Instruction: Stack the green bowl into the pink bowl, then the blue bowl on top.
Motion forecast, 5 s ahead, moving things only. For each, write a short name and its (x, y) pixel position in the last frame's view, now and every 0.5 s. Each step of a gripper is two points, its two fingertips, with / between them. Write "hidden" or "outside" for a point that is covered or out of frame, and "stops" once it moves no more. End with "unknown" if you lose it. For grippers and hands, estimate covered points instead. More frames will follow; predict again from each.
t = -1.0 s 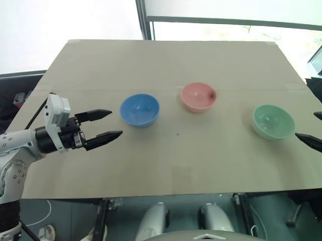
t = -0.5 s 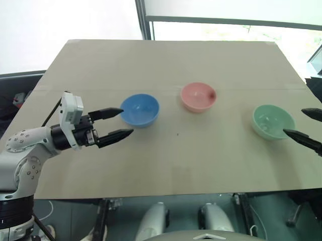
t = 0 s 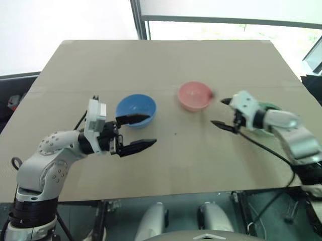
pink bowl: (198, 97) (198, 97) (202, 104) (203, 121) (204, 124) (204, 124) (204, 124) (204, 124) (204, 123) (206, 119) (206, 119)
green bowl: (273, 122) (273, 122) (273, 122) (273, 122) (273, 122) (268, 112) (235, 101) (217, 109) (206, 114) (209, 114) (209, 114)
blue bowl: (139, 110) (139, 110) (139, 110) (139, 110) (139, 110) (139, 110) (139, 110) (139, 110) (146, 106) (179, 84) (210, 95)
left gripper: (150, 116)/(157, 140) (133, 113)/(144, 134) (129, 111)/(143, 132) (129, 108)/(143, 129) (141, 104)/(152, 124) (148, 114)/(157, 137) (148, 117)/(156, 138) (147, 119)/(152, 134) (150, 119)/(154, 127) (178, 102)/(182, 108) (202, 111)/(205, 117)
right gripper: (220, 101)/(210, 121) (198, 105)/(195, 116) (203, 113)/(201, 124) (212, 123)/(212, 144) (261, 120)/(249, 134) (254, 118)/(249, 123) (231, 105)/(222, 117) (217, 104)/(207, 124) (215, 101)/(203, 125) (240, 95)/(222, 115) (286, 125)/(263, 144)

